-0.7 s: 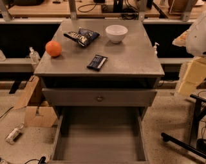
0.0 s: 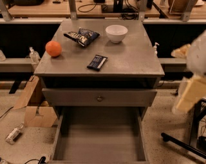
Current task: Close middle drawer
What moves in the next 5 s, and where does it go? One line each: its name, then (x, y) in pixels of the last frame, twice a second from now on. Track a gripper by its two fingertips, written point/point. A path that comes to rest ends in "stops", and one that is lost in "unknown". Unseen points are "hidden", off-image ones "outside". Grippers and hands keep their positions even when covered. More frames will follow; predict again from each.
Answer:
robot gripper: (176, 111)/(172, 54) (172, 121)/(169, 84) (168, 131)/(167, 114) (165, 137)/(165, 134) (154, 147)/(154, 144) outside outside outside outside outside outside

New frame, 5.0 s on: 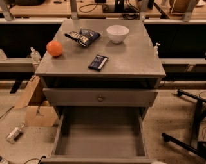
grey wooden drawer: (100, 135) (100, 132) (100, 130) (99, 126) (99, 121) (99, 119) (99, 116) (100, 113) (100, 112) stops
robot gripper: outside outside outside (119, 160)/(119, 157) (117, 154)/(117, 151) (116, 145)/(116, 142) (115, 139)/(115, 136) (114, 135)/(114, 132) (112, 131)/(113, 128) (112, 127)/(113, 125) (114, 125)/(115, 123)

